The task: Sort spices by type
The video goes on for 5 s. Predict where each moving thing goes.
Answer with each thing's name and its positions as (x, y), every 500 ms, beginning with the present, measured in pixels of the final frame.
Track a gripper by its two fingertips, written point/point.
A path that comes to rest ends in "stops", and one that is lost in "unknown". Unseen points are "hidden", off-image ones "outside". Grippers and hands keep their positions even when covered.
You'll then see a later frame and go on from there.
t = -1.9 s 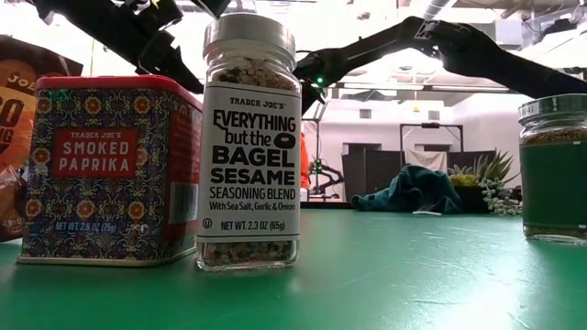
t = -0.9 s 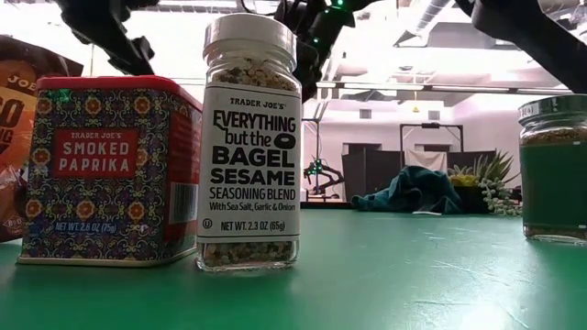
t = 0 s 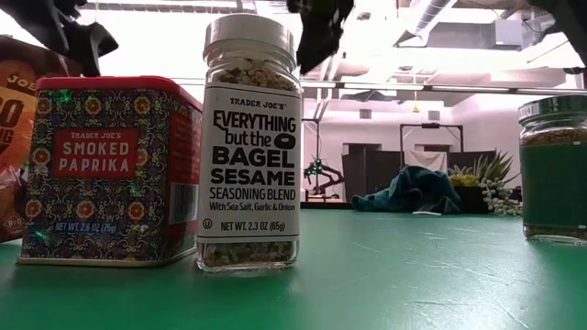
robot's left gripper: (96, 74)/(67, 51) (88, 70)/(54, 41) (74, 95)/(31, 76) (80, 108)/(5, 92) (47, 122)/outside (37, 138)/outside (33, 137)/outside (121, 89)/(91, 84) (155, 87)/(144, 86) (147, 107)/(146, 111) (147, 139)/(144, 141)
robot's right gripper: (295, 66)/(302, 75) (306, 88)/(316, 96) (295, 67)/(307, 74) (298, 74)/(309, 81) (298, 75)/(310, 81) (298, 76)/(310, 81) (298, 76)/(310, 82) (299, 78)/(311, 84) (300, 79)/(311, 84) (296, 72)/(308, 77) (290, 58)/(299, 65)

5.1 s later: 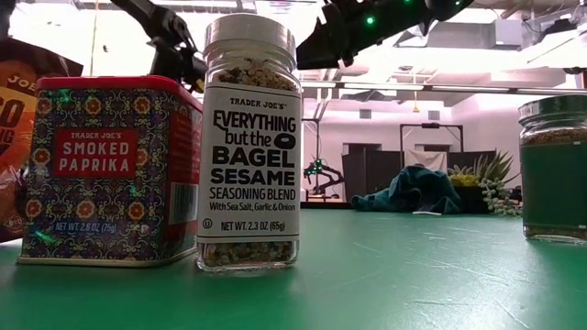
robot's left gripper: (145, 144)/(142, 146) (135, 161)/(134, 163) (134, 166)/(138, 170) (142, 164)/(153, 167) (144, 164)/(157, 167) (143, 164)/(158, 168) (157, 154)/(170, 158) (202, 115)/(206, 111) (198, 48)/(193, 28) (175, 81)/(142, 57) (185, 42)/outside
robot's right gripper: (289, 57)/(298, 64) (290, 60)/(298, 67) (289, 57)/(297, 65) (288, 56)/(297, 64) (286, 51)/(294, 59) (286, 50)/(294, 58) (287, 54)/(295, 61) (312, 86)/(319, 90) (345, 82)/(354, 89) (349, 74)/(358, 82) (349, 74)/(358, 83)

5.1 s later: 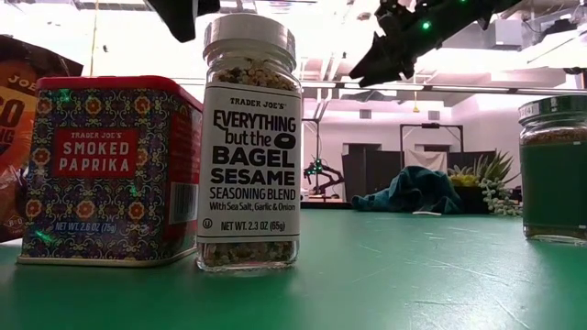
smoked paprika tin with red lid: (111, 171) (111, 171) (111, 171) (111, 171) (111, 171) (119, 171) (156, 115) (194, 58) (158, 123) (154, 162) (152, 176)
robot's left gripper: (187, 31)/outside (164, 78)/(107, 22) (187, 85)/(111, 14) (200, 92)/(144, 25) (166, 128)/(82, 96) (150, 137)/(95, 116) (176, 59)/(145, 35) (192, 45)/(181, 45) (161, 106)/(152, 112) (154, 147)/(141, 148) (151, 156)/(136, 159)

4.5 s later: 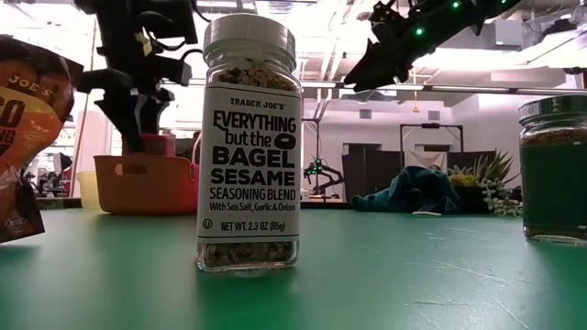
smoked paprika tin with red lid: (154, 162) (152, 176) (151, 184) stops
orange taco seasoning packet: (22, 137) (22, 137) (22, 137) (22, 137) (22, 137) (18, 130) (55, 98) (165, 46) (190, 63) hidden hidden
robot's left gripper: (154, 147)/(141, 148) (151, 156)/(136, 159) (176, 110)/(171, 99) (121, 37)/outside (45, 73)/outside (22, 99)/outside (17, 88)/(17, 88) (156, 27)/(156, 27) (193, 46)/(193, 46) (232, 51)/(232, 51) (248, 101)/(248, 101)

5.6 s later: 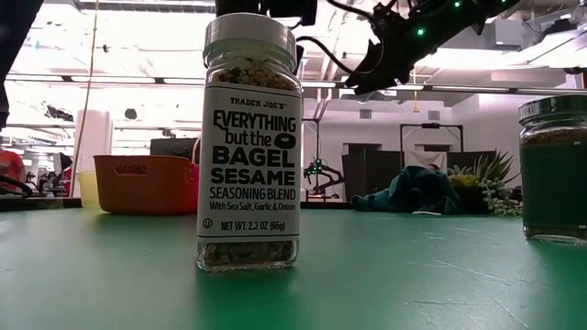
robot's left gripper: (242, 138)/(242, 138) (238, 149)/(236, 149) (242, 129)/(238, 126) (244, 87)/(237, 83) outside outside outside outside (175, 45)/(175, 45) (233, 67)/(233, 67) (235, 88)/(235, 88)

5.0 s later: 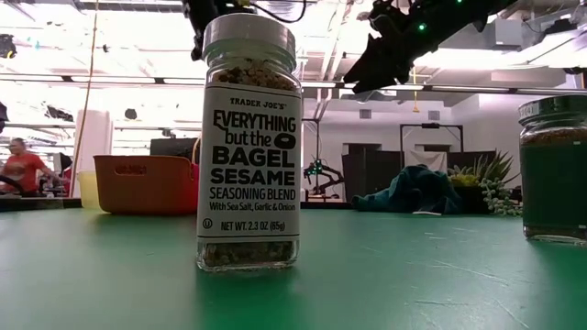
bagel sesame seasoning jar with white label: (249, 145) (249, 145) (249, 145) (249, 145) (249, 145) (249, 145) (249, 145) (249, 145) (255, 129) (265, 99) (274, 73)
robot's left gripper: (234, 87)/(234, 87) (232, 113)/(232, 113) (222, 141)/(222, 141) (226, 145)/(227, 146) (244, 103)/(245, 103) (242, 61)/(232, 49) (274, 29)/outside (286, 43)/outside (290, 86)/(220, 38) (285, 75)/(243, 42) (280, 24)/(263, 1)
robot's right gripper: (343, 79)/(352, 89) (344, 79)/(352, 89) (344, 80)/(352, 90) (344, 80)/(352, 90) (345, 81)/(353, 91) (347, 86)/(356, 95) (348, 86)/(356, 95) (353, 104)/(364, 109) stops

